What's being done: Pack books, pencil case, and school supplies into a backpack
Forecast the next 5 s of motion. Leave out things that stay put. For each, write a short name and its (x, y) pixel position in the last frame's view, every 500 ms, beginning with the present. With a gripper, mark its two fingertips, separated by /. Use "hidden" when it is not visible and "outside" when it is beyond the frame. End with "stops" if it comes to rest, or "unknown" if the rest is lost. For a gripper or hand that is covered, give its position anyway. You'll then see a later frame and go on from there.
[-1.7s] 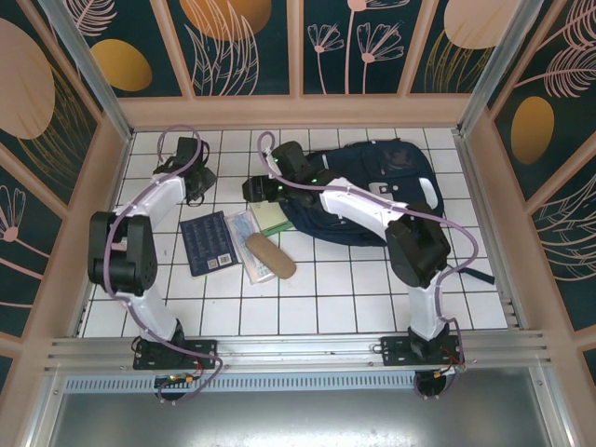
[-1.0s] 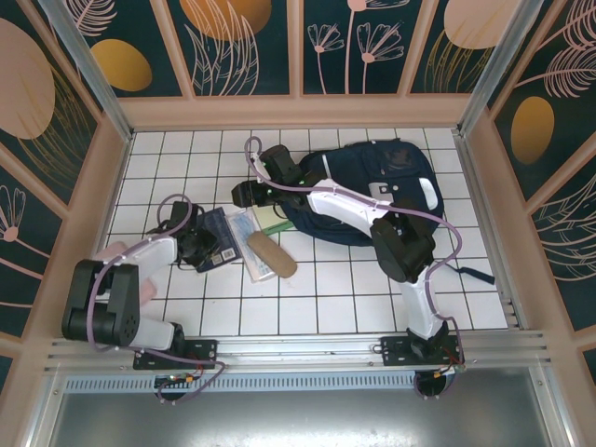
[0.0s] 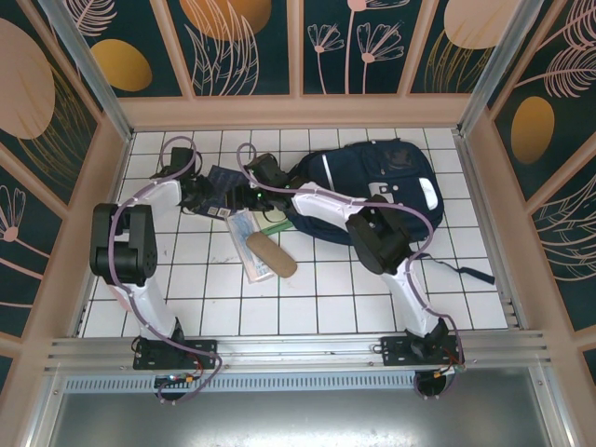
green notepad: (270, 213) (270, 212) (270, 211) (271, 211) (277, 214) (283, 216) (284, 216) (279, 211) (279, 212) (286, 218) (286, 218)
navy backpack: (363, 193) (363, 193) (363, 193) (365, 193) (371, 192) (378, 191) stops
left gripper: (212, 190)/(207, 199) (211, 194)/(205, 206) (210, 199)/(203, 213) (210, 202)/(203, 219) (213, 203)/(205, 219) (215, 204)/(207, 220) (217, 204)/(209, 220) stops
right gripper: (229, 195)/(231, 205) (230, 192)/(232, 202) (230, 189)/(232, 200) (232, 187)/(234, 198) (237, 189)/(239, 199) (242, 190)/(245, 200) (242, 190)/(245, 200) (236, 188)/(239, 198) (233, 186)/(236, 196) (234, 185)/(238, 196) (235, 186)/(243, 197)

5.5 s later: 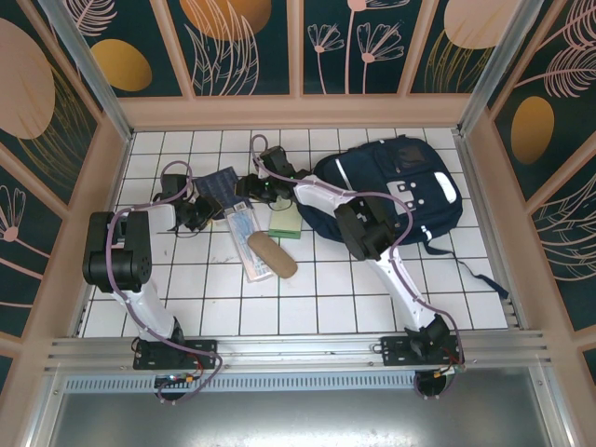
dark blue notebook: (222, 194) (220, 194) (218, 195) (220, 195) (216, 191) (211, 187) (211, 187) (215, 190) (221, 192) (227, 192) (229, 189)
left gripper: (221, 206)/(211, 222) (220, 206)/(211, 222) (220, 206)/(211, 222) (210, 200)/(204, 213) (205, 198)/(200, 210) (202, 195)/(198, 208) (200, 195)/(197, 207) (205, 198)/(200, 212) (210, 197)/(204, 210) (212, 194)/(206, 205) (215, 193)/(209, 204)
right gripper: (237, 187)/(247, 198) (236, 188)/(248, 200) (235, 191)/(247, 203) (234, 191)/(243, 204) (228, 187)/(239, 200) (221, 183)/(236, 196) (222, 184)/(236, 196) (227, 191)/(237, 202) (234, 194)/(241, 204) stops

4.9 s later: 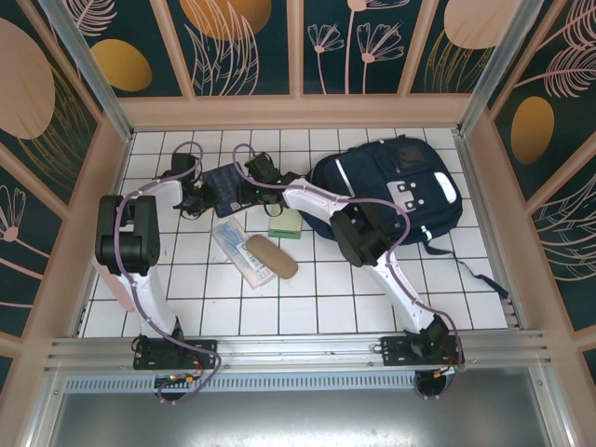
dark blue notebook: (230, 189) (227, 188) (224, 186) (224, 185) (232, 182) (235, 167) (239, 141) (236, 143) (242, 143) (244, 140) (242, 135)
left gripper: (215, 194)/(210, 204) (214, 193)/(209, 203) (212, 192)/(208, 203) (213, 191)/(208, 202) (220, 189)/(215, 200) (229, 176)/(221, 190) (232, 154)/(220, 180) (232, 154)/(223, 168) (234, 154)/(222, 177) (235, 151)/(222, 178) (236, 144)/(223, 178)
right gripper: (237, 193)/(243, 202) (236, 190)/(245, 200) (235, 187)/(248, 197) (234, 186)/(249, 197) (233, 193)/(247, 203) (240, 182)/(249, 189) (242, 160)/(248, 166) (242, 163)/(247, 169) (250, 165)/(255, 169) (253, 161)/(257, 166) (251, 154)/(256, 159)

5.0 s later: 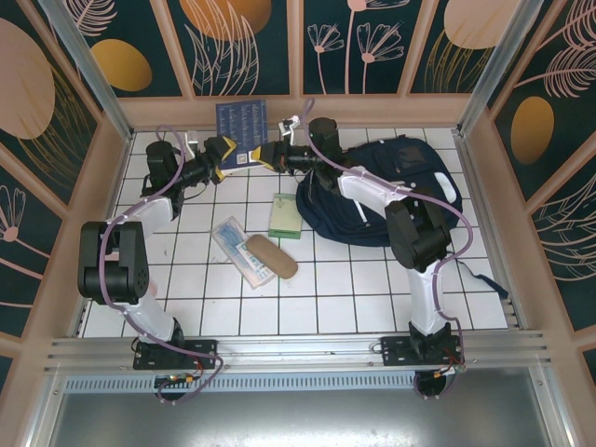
dark blue notebook: (242, 135) (241, 131) (244, 131) (246, 135) (249, 140) (253, 145) (258, 149) (303, 167) (342, 182) (354, 187) (366, 192)
left gripper: (236, 144)/(223, 178) (235, 143)/(229, 172) (231, 141)/(226, 167) (230, 148)/(225, 166) (234, 156)/(229, 164) (238, 158)/(234, 166) (243, 161)/(238, 169) (289, 174)/(284, 180) (327, 185)/(324, 191) (339, 188)/(336, 196) (351, 191)/(348, 201)
right gripper: (251, 154)/(256, 159) (250, 152)/(256, 157) (253, 153)/(259, 158) (256, 156)/(262, 163) (268, 165)/(275, 173) (297, 180)/(303, 187) (326, 196)/(332, 202) (345, 168)/(349, 174) (360, 146)/(362, 152) stops

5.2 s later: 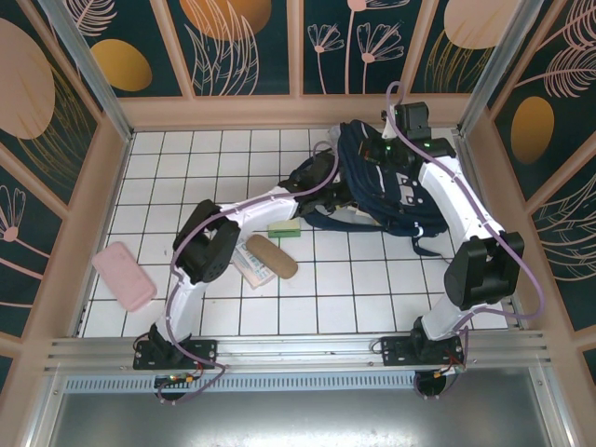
green notepad: (284, 216) (284, 216) (284, 216) (267, 213) (250, 211) (245, 210) (245, 211) (250, 210) (255, 203) (265, 179) (266, 173)
left gripper: (356, 193)/(353, 203) (309, 174)/(312, 186) (283, 187)/(286, 197) (264, 188)/(262, 199) (245, 190)/(238, 201) (242, 174)/(240, 184) (239, 184)/(235, 195) (239, 195)/(229, 209) (243, 195)/(225, 214) (252, 175)/(231, 199) (255, 168)/(237, 192)
right gripper: (360, 150)/(364, 156) (352, 165)/(356, 171) (327, 178)/(331, 184) (302, 191)/(306, 200) (278, 205)/(281, 216) (263, 212)/(276, 226) (256, 209)/(273, 226) (259, 203)/(273, 219) (264, 194)/(275, 206) (275, 170)/(281, 179) (275, 164)/(282, 172)

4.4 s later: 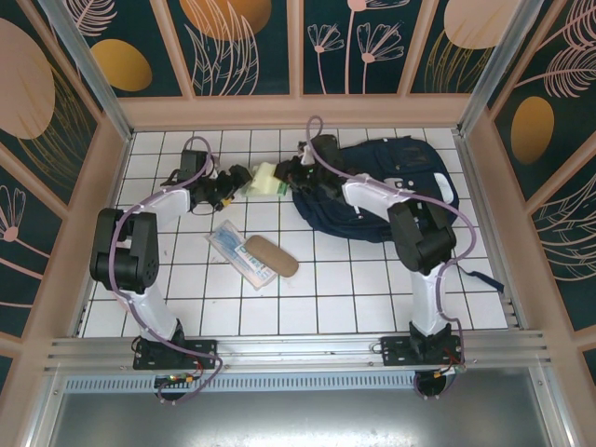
green notepad: (264, 181) (266, 174) (268, 167) (268, 165) (267, 167) (272, 171) (281, 175) (288, 179) hidden hidden hidden
navy backpack: (378, 189) (378, 189) (378, 189) (378, 189) (378, 189) (375, 187) (369, 184) (364, 181) (363, 180) stops
left gripper: (251, 176)/(230, 200) (254, 169)/(236, 193) (257, 162)/(242, 186) (257, 159)/(247, 175) (256, 161)/(250, 170) (261, 164)/(255, 172) (270, 168)/(264, 176) (282, 172)/(277, 179) (305, 174)/(300, 182) (328, 176)/(324, 186) (313, 174)/(312, 185)
right gripper: (275, 171)/(281, 180) (275, 165)/(282, 174) (275, 159)/(283, 167) (280, 159)/(292, 172) (303, 168)/(313, 180) (322, 167)/(328, 175) (332, 156)/(337, 164) (340, 147)/(344, 155) (342, 144)/(347, 152) (344, 141)/(349, 149) (339, 146)/(344, 153)

